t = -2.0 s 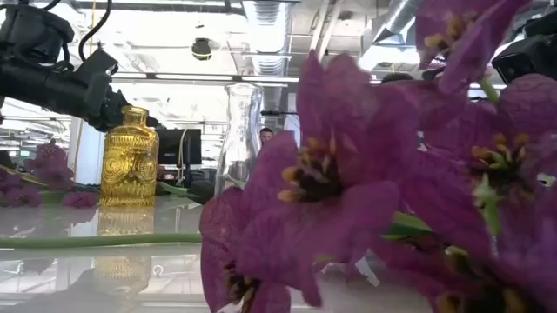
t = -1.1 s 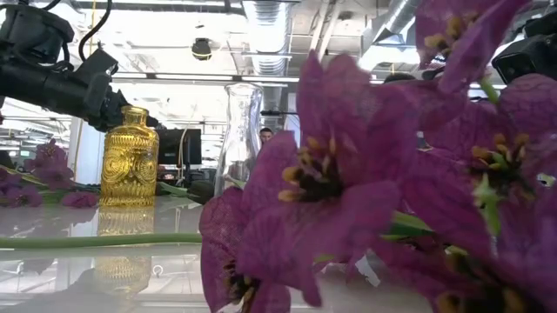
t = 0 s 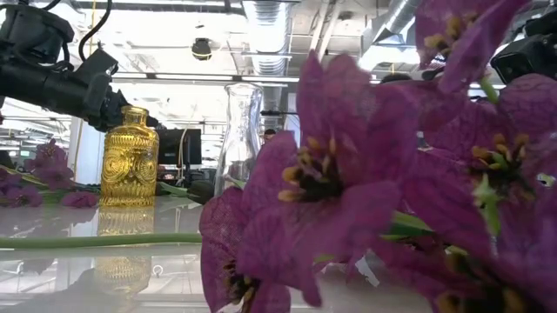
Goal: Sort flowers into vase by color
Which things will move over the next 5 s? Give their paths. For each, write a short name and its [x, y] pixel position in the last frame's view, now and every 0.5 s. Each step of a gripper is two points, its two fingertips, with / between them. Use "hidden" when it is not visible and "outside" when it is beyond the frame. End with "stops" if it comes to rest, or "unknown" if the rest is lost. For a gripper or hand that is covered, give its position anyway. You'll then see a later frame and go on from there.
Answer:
purple flower bunch: [50, 181] [50, 181] [50, 181] [50, 181] [50, 181] [50, 181] [50, 181] [44, 176] [33, 168] [70, 125] [106, 83]
robot's left gripper: [156, 124]/[156, 124] [155, 123]/[155, 123] [162, 73]/[162, 73] [165, 60]/[165, 58] [132, 96]/[135, 97] [116, 140]/[120, 141] [95, 177]/[106, 179] [87, 197]/[96, 200] [108, 171]/[108, 172] [170, 90]/[170, 90] [150, 80]/[150, 80]
robot's right gripper: [457, 143]/[453, 142] [446, 142]/[442, 141] [437, 112]/[434, 113] [428, 39]/[425, 43] [405, 66]/[403, 70] [421, 88]/[418, 91] [422, 84]/[419, 87] [422, 83]/[418, 87] [421, 81]/[417, 85] [407, 75]/[405, 79] [393, 81]/[391, 84]

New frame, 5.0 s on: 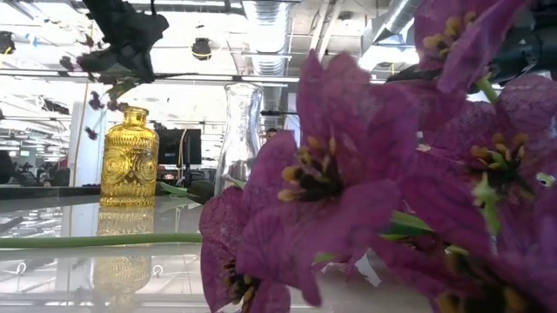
purple flower bunch: [106, 83] [118, 64] [130, 44] [139, 34] [142, 38] [146, 41] [148, 46] [151, 52] stops
robot's left gripper: [150, 80]/[150, 80] [141, 69]/[141, 69] [137, 54]/[137, 54] [138, 55]/[138, 55] [143, 64]/[143, 64] [145, 67]/[145, 67] [149, 64]/[139, 72] [148, 31]/[139, 44] outside/[145, 7] outside outside
robot's right gripper: [393, 81]/[391, 84] [391, 80]/[390, 83] [389, 71]/[388, 75] [389, 69]/[387, 73] [389, 70]/[387, 73] [389, 70]/[387, 73] [389, 70]/[387, 73] [389, 70]/[387, 73] [389, 69]/[388, 73] [387, 71]/[386, 74] [385, 73]/[384, 76]

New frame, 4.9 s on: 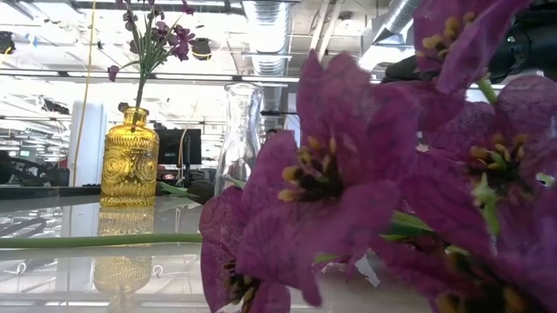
purple flower bunch: [152, 54] [152, 54] [152, 54] [152, 54] [152, 54] [152, 54] [153, 53] [127, 51] [122, 53] [134, 53] [145, 54]
robot's left gripper: outside outside outside outside [181, 22]/[181, 22] [162, 67]/[162, 67] [170, 95]/[170, 95] [178, 71]/[178, 71] [186, 19]/[186, 19] outside [86, 32]/[86, 32]

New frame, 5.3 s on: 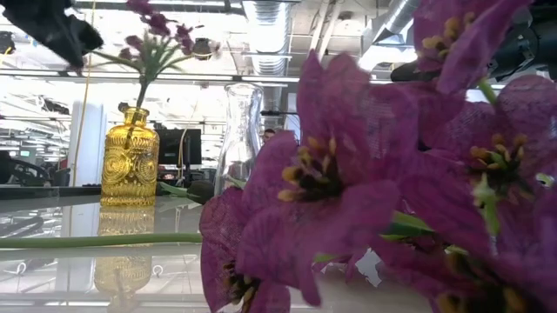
purple flower bunch: [150, 57] [127, 52] [132, 55] [133, 55] [138, 56] [147, 56] [155, 60] [163, 64] [163, 64] [163, 64] [173, 64]
robot's left gripper: [79, 67]/[79, 67] [104, 15]/[104, 15] outside [77, 26]/[77, 26] [94, 65]/[94, 65] [129, 84]/[129, 84] [145, 60]/[145, 60] [127, 71]/[127, 71] [132, 97]/[132, 97] [150, 99]/[150, 99] [170, 82]/[170, 82]
robot's right gripper: [392, 76]/[390, 80] [392, 76]/[390, 80] [392, 76]/[390, 80] [392, 76]/[390, 80] [392, 76]/[390, 79] [394, 75]/[392, 78] [394, 75]/[392, 78] [398, 72]/[395, 75] [398, 69]/[396, 73] [398, 68]/[395, 72] [403, 63]/[401, 67]

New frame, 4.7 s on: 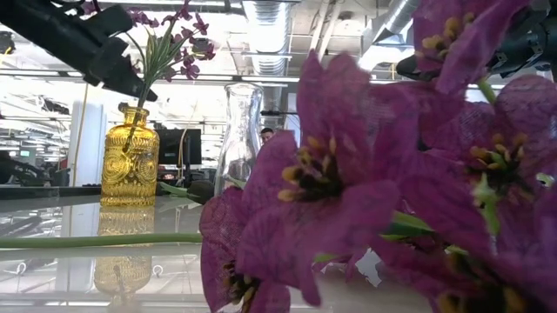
purple flower bunch: [163, 64] [180, 63] [187, 54] [188, 55] [190, 57] [188, 56] [186, 55] [183, 54] [177, 56] [157, 65] [161, 67]
robot's left gripper: [157, 96]/[157, 96] [171, 72]/[171, 72] [151, 71]/[151, 71] [172, 90]/[172, 90] [193, 93]/[193, 93] [198, 79]/[198, 79] [185, 79]/[185, 79] [172, 79]/[172, 79] [172, 79]/[172, 79] [169, 84]/[169, 84] [150, 92]/[150, 92]
robot's right gripper: [398, 68]/[395, 72] [408, 59]/[405, 63] [405, 35]/[401, 40] [363, 17]/[361, 22] outside/[351, 5] outside/[351, 5] [350, 3]/[347, 8] [241, 51]/[241, 51] [208, 22]/[208, 22] [170, 18]/[170, 18] [324, 31]/[323, 32]

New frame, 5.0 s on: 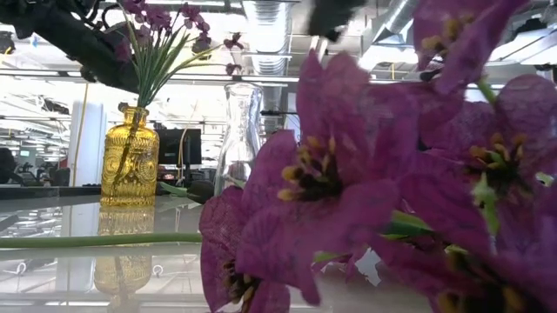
robot's left gripper: [150, 92]/[150, 92] [149, 39]/[149, 39] outside outside outside outside outside outside outside outside outside
robot's right gripper: [324, 31]/[323, 32] outside outside outside outside outside [542, 118]/[538, 119] outside outside outside outside

